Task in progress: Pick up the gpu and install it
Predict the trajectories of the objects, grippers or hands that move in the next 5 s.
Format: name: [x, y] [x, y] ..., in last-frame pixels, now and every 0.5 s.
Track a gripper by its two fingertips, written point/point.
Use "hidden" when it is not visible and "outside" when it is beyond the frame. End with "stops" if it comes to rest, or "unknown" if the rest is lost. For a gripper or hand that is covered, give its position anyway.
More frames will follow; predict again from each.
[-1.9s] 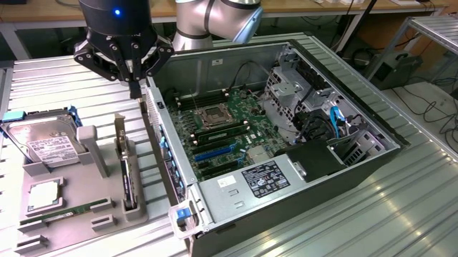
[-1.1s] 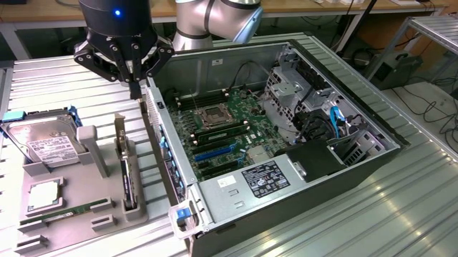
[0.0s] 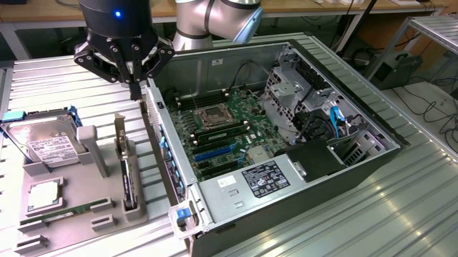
gripper: [138, 96]/[137, 96] [138, 96]/[137, 96] [139, 102]/[139, 102] [141, 107]/[140, 107] [141, 109]/[141, 109] stops

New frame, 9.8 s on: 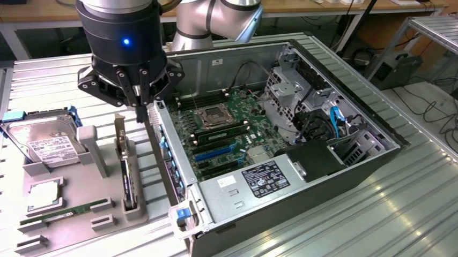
gripper: [144, 118]/[144, 118] [144, 118]/[144, 119] [144, 119]/[144, 119] [144, 120]/[144, 120] [142, 121]/[142, 121] [140, 122]/[140, 122] [140, 123]/[140, 123] [140, 123]/[140, 123] [143, 122]/[136, 123] [149, 121]/[131, 124] [148, 121]/[130, 124]

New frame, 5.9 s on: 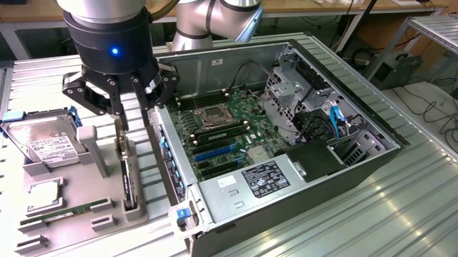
gripper: [146, 123]/[128, 126] [146, 123]/[127, 126] [145, 124]/[127, 127] [145, 124]/[127, 127] [144, 125]/[126, 128] [142, 127]/[124, 130] [140, 128]/[122, 131] [139, 129]/[121, 132] [138, 130]/[120, 134] [137, 132]/[119, 135] [137, 134]/[119, 137]

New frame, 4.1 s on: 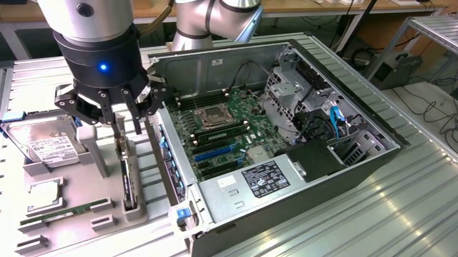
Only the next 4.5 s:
gripper: [138, 130]/[120, 134] [137, 132]/[119, 136] [137, 134]/[119, 137] [136, 136]/[118, 139] [135, 137]/[118, 141] [135, 139]/[118, 142] [135, 140]/[118, 143] stops

